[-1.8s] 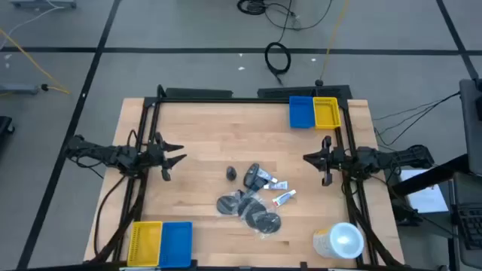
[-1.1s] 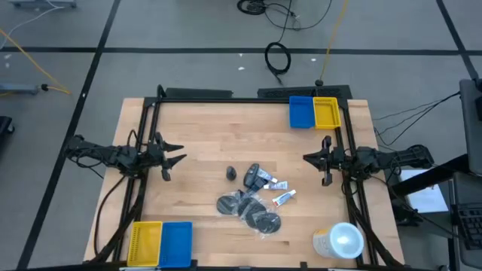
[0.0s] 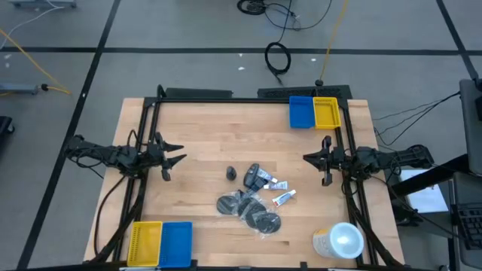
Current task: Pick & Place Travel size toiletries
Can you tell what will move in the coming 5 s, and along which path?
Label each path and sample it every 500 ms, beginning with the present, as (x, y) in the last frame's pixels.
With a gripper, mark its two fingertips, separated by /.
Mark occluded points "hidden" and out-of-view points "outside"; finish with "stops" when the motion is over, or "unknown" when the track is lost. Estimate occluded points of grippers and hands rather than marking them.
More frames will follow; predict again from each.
robot's left gripper: (186, 147)/(187, 155) (185, 147)/(187, 155) (184, 144)/(185, 150) (192, 149)/(193, 156) (217, 164)/(218, 172) (230, 161)/(233, 173) (229, 158)/(234, 173) (230, 163)/(235, 177) (240, 170)/(242, 185) (241, 175)/(242, 183) (243, 168)/(244, 176)

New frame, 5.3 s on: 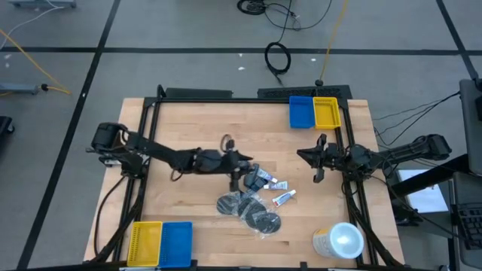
dark gray roll-on deodorant: (243, 164) (252, 157) (261, 150) (262, 151) (262, 152) (262, 153) (262, 152) (277, 134) (295, 112) (317, 98) hidden
robot's left gripper: (255, 160)/(256, 169) (271, 145)/(271, 154) (272, 146)/(273, 155) (272, 146)/(273, 156) (272, 147)/(273, 157) (272, 146)/(273, 157) (269, 143)/(270, 155) (242, 133)/(245, 144) (244, 147)/(245, 157) stops
robot's right gripper: (297, 154)/(297, 152) (284, 159)/(285, 153) (267, 158)/(269, 147) (259, 159)/(259, 147) (253, 159)/(254, 147) (253, 162)/(253, 151) (253, 162)/(254, 151) (268, 149)/(270, 139) (288, 115)/(294, 109) (314, 105)/(322, 102) (318, 109)/(326, 105)

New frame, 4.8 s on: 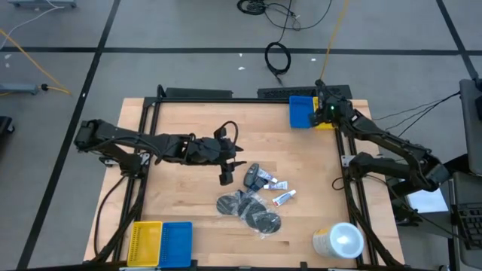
robot's left gripper: (244, 150)/(246, 160) (244, 150)/(246, 160) (244, 149)/(246, 160) (244, 150)/(246, 160) (244, 149)/(246, 160) (244, 150)/(246, 160) (244, 150)/(246, 160) (238, 157)/(240, 167) (224, 172)/(226, 181) (218, 185)/(220, 192) (220, 191)/(222, 197)
robot's right gripper: (318, 108)/(326, 105) (319, 109)/(328, 106) (319, 109)/(328, 105) (319, 109)/(328, 105) (319, 109)/(328, 106) (318, 109)/(328, 105) (295, 125)/(301, 119) (281, 162)/(282, 152) (280, 179)/(279, 168) stops

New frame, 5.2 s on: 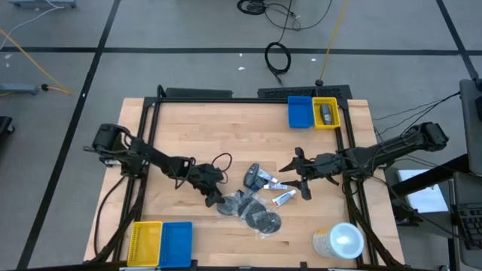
black disc in clear wrapper: (227, 205) (227, 212) (230, 206) (218, 199) (189, 222) (174, 239) (172, 244) (173, 243) stops
robot's left gripper: (222, 197)/(224, 203) (222, 208)/(222, 209) (225, 204)/(225, 204) (209, 200)/(209, 200) (178, 226)/(178, 226) (167, 240)/(167, 240) (166, 244)/(167, 245) (169, 240)/(171, 243) (174, 236)/(177, 239) (174, 234)/(177, 237) (184, 220)/(187, 223)

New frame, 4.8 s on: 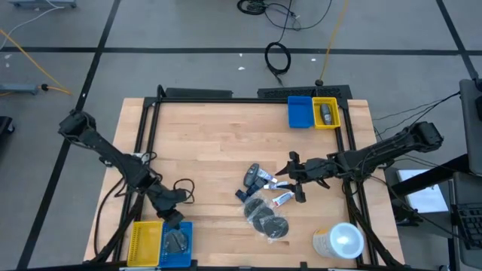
small white and blue toothpaste tube: (276, 185) (276, 185) (276, 185) (276, 184) (276, 184) (266, 178) (256, 173) (253, 168) (252, 166) (252, 167) (246, 172)
robot's left gripper: (175, 225)/(179, 228) (205, 196)/(208, 200) (224, 185)/(226, 191) (230, 181)/(232, 187) (233, 180)/(234, 187) (237, 173)/(238, 180) (238, 163)/(239, 170) (241, 161)/(242, 169) (253, 161)/(254, 169) (253, 165)/(254, 167) (250, 169)/(250, 172)
robot's right gripper: (276, 186)/(275, 175) (275, 192)/(273, 182) (278, 188)/(278, 178) (279, 190)/(279, 180) (281, 185)/(281, 184) (270, 182)/(269, 181) (258, 173)/(258, 172) (254, 167)/(254, 166) (255, 167)/(255, 166) (255, 167)/(255, 165) (257, 173)/(257, 167)

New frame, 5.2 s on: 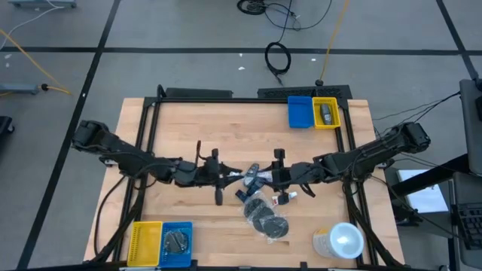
small white and blue toothpaste tube: (240, 175) (200, 209) (168, 236) (148, 240) (147, 240) (152, 242) (156, 245) stops
robot's left gripper: (242, 174)/(243, 177) (205, 204)/(205, 206) (175, 229)/(176, 230) (152, 233)/(154, 234) (144, 231)/(149, 233) (152, 227)/(157, 229) (180, 200)/(182, 205) (194, 177)/(197, 182) (207, 177)/(210, 183) (214, 182)/(217, 188) (214, 182)/(217, 188)
robot's right gripper: (259, 181)/(259, 172) (264, 189)/(264, 178) (265, 189)/(264, 178) (266, 190)/(265, 179) (266, 190)/(265, 179) (267, 190)/(266, 179) (275, 183)/(276, 173) (276, 180)/(278, 171) (276, 181)/(277, 172) stops

